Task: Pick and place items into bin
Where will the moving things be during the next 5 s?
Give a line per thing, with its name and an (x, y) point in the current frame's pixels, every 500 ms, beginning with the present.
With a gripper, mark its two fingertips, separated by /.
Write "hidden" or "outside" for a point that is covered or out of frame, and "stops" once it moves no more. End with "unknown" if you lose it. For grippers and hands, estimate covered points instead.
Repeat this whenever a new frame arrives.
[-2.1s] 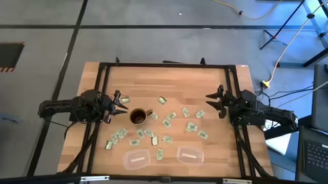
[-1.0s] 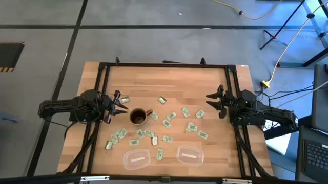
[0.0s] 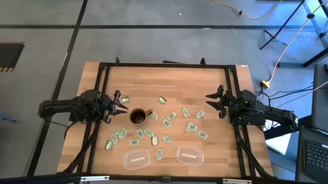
robot's left gripper: (128, 110)/(128, 112) (128, 110)/(128, 112) (128, 110)/(128, 112) (128, 110)/(128, 112) (129, 104)/(128, 107) (129, 92)/(129, 94) (130, 87)/(130, 90) (123, 90)/(124, 92) (125, 96)/(126, 98) (122, 98)/(124, 99) (121, 99)/(123, 101)

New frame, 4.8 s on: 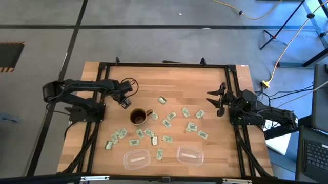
robot's left gripper: (121, 99)/(123, 100) (121, 100)/(123, 101) (122, 101)/(122, 101) (122, 101)/(122, 101) (121, 101)/(122, 102) (122, 102)/(122, 102) (121, 102)/(123, 103) (121, 101)/(123, 102) (122, 101)/(122, 101) (123, 95)/(123, 95) (128, 89)/(128, 89)

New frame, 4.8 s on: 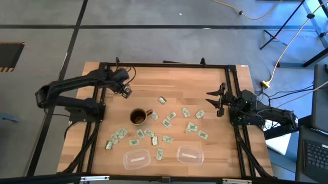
green and white packet: (127, 88) (139, 105) (141, 130) (140, 157) hidden hidden hidden hidden hidden hidden (141, 158)
robot's left gripper: (123, 89)/(123, 89) (138, 103)/(138, 103) (141, 133)/(141, 133) (139, 153)/(139, 153) (137, 155)/(137, 155) (138, 154)/(138, 154) (138, 154)/(138, 155) (137, 156)/(137, 158) (140, 152)/(140, 154) (117, 149)/(118, 150) (111, 143)/(112, 143)

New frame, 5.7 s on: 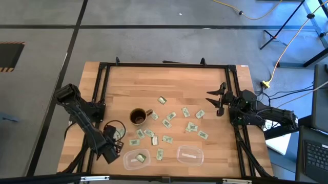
robot's left gripper: (106, 141)/(109, 142) (103, 141)/(105, 142) (106, 142)/(108, 143) (108, 143)/(110, 144) (111, 145)/(113, 146) (118, 145)/(119, 146) stops

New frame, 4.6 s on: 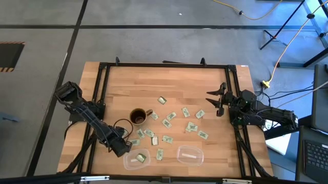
green and white packet: hidden hidden hidden (133, 144) (142, 154) hidden hidden hidden (139, 162) stops
robot's left gripper: (119, 145)/(119, 146) (118, 144)/(118, 144) (119, 144)/(119, 144) (133, 141)/(133, 141) (141, 152)/(142, 152) (140, 155)/(140, 155) (138, 158)/(138, 158) (136, 158)/(136, 159) (138, 133)/(139, 134) (132, 118)/(132, 119) (132, 118)/(132, 119)

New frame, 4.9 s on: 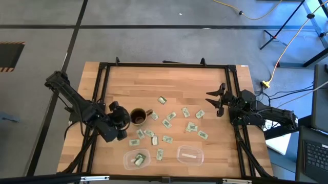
robot's left gripper: (131, 119)/(131, 120) (133, 114)/(134, 115) (139, 119)/(139, 119) (139, 120)/(139, 120) (132, 113)/(132, 114) (138, 105)/(138, 105) (131, 99)/(131, 99) (133, 102)/(133, 102) stops
robot's right gripper: (205, 99)/(206, 93) (204, 99)/(205, 94) (203, 99)/(204, 94) (203, 97)/(205, 91) (203, 93)/(205, 88) (199, 96)/(201, 91) (198, 103)/(199, 97) (204, 115)/(205, 111) (204, 128)/(207, 124) (205, 137)/(208, 133) (204, 137)/(205, 135)

